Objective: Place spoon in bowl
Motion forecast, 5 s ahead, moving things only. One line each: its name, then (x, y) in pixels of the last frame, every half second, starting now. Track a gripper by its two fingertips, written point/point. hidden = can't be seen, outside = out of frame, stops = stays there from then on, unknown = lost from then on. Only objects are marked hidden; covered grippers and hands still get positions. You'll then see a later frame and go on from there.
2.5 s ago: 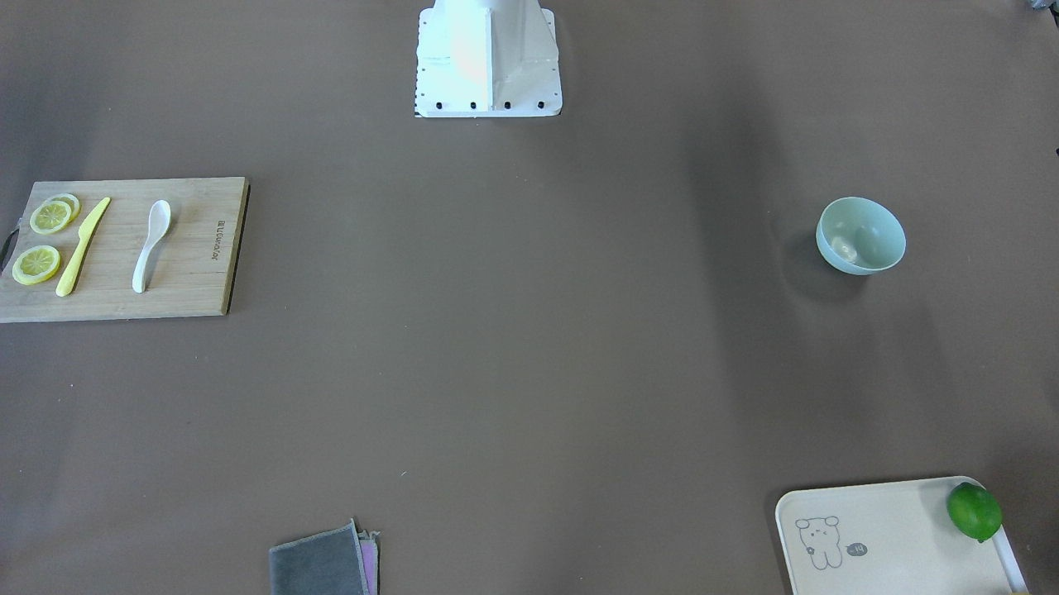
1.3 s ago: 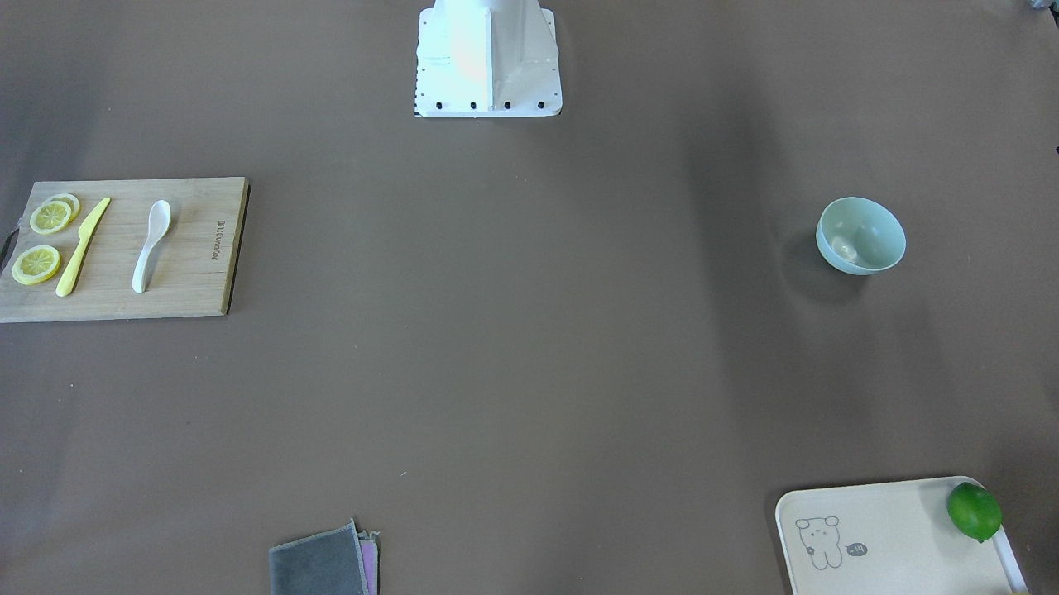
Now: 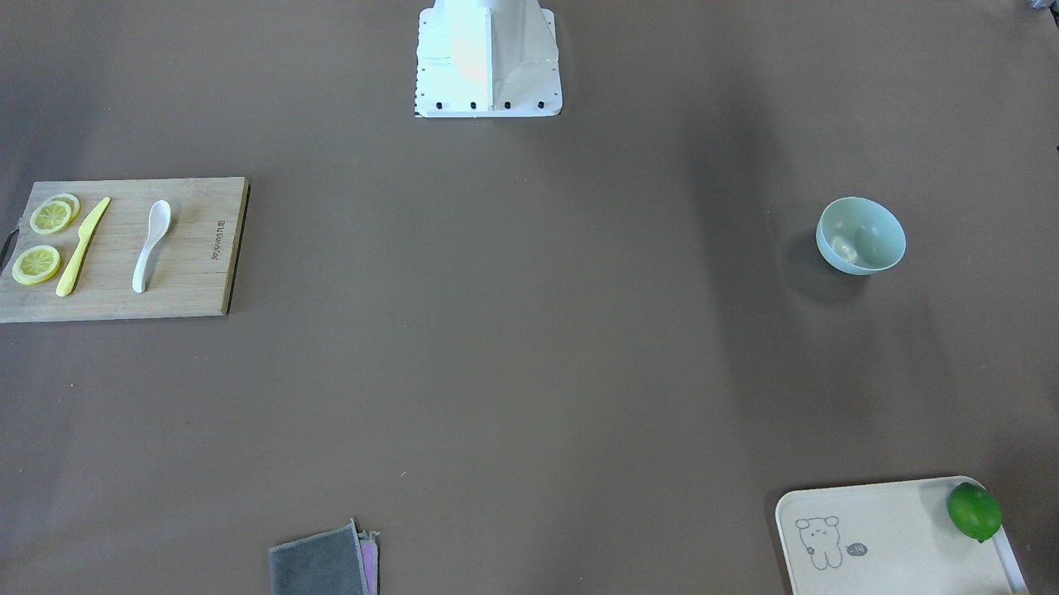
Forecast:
pale green bowl: (860, 236) (860, 236) (860, 236) (860, 236) (860, 236) (860, 236) (860, 236) (860, 236) (858, 236) (832, 237) (749, 243)
robot's left gripper: outside outside outside outside outside outside/(1048, 162) (1011, 211)/(958, 203) (940, 249)/(890, 239) (908, 248)/(880, 241) (886, 246)/(884, 245) (771, 254)/(769, 253)
robot's right gripper: outside outside outside outside outside outside outside (9, 245)/outside (19, 246)/outside (26, 250)/outside (58, 263)/outside

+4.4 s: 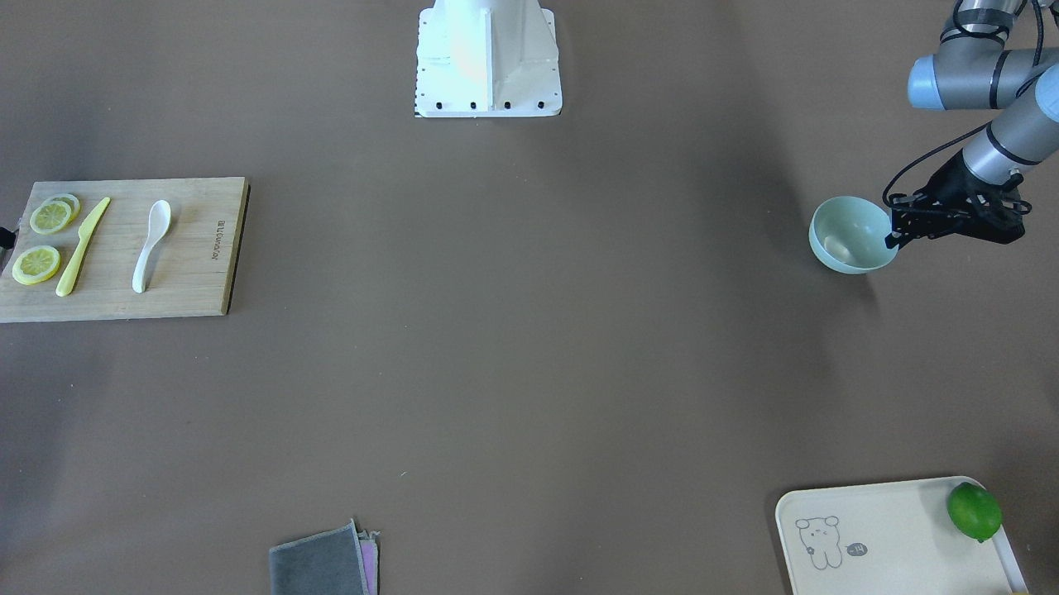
pale green bowl: (854, 235) (776, 242) (670, 241) (560, 238) (488, 237) (489, 240) stops
white spoon: (152, 243) (152, 243) (152, 243) (152, 243) (152, 243) (152, 243) (152, 243) (155, 243) (165, 243) (215, 246) (295, 252)
robot's left gripper: (894, 246)/(887, 244) (824, 251)/(823, 250) (619, 248)/(617, 248) (548, 240)/(546, 240) (530, 242)/(527, 242) (524, 248)/(522, 247) (528, 250)/(526, 250) (531, 252)/(529, 252) (545, 244)/(503, 241) (598, 226)/(539, 220) (715, 236)/(656, 228)
robot's right gripper: (24, 249)/outside (43, 259)/outside (94, 267)/(39, 276) (135, 265)/(83, 270) (158, 264)/(109, 264) (168, 263)/(120, 263) (179, 262)/(137, 261) (169, 263)/(160, 263) (172, 262)/(163, 262) (191, 257)/(182, 258) (316, 271)/(306, 271)

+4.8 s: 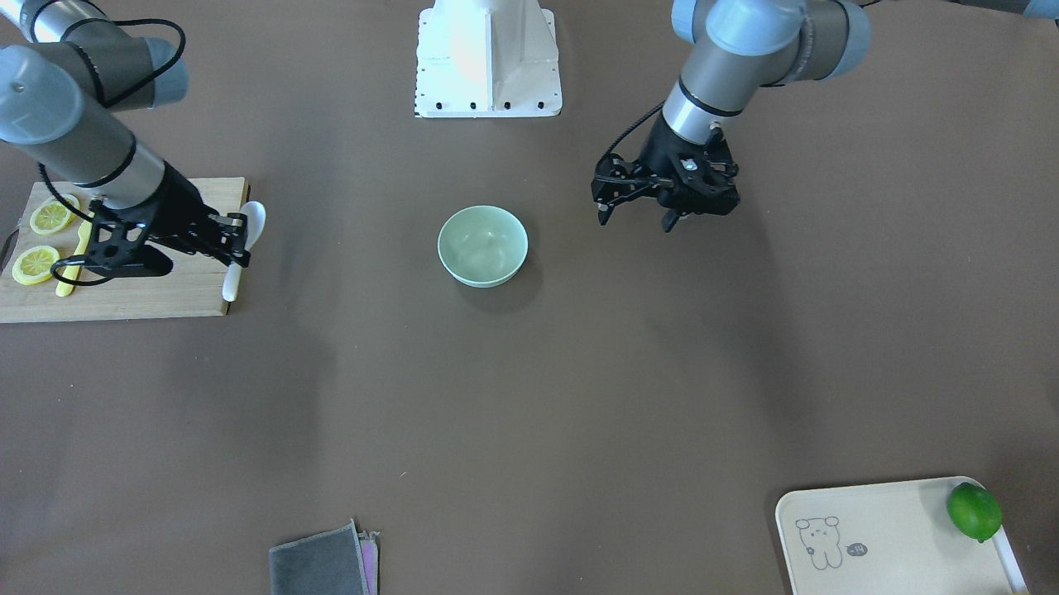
white spoon: (243, 248) (361, 257) (447, 263) (463, 263) (478, 263) stops
robot's left gripper: (661, 230)/(602, 223) (789, 242)/(728, 233) (868, 246)/(803, 235) (870, 248)/(805, 238) (884, 252)/(818, 242) (1016, 254)/(942, 240) outside outside stops
robot's right gripper: (254, 267)/(244, 267) (386, 269)/(375, 269) (466, 284)/(456, 283) (481, 279)/(464, 278) (444, 277)/(389, 274) (232, 310)/(167, 313) (9, 297)/outside outside outside outside outside

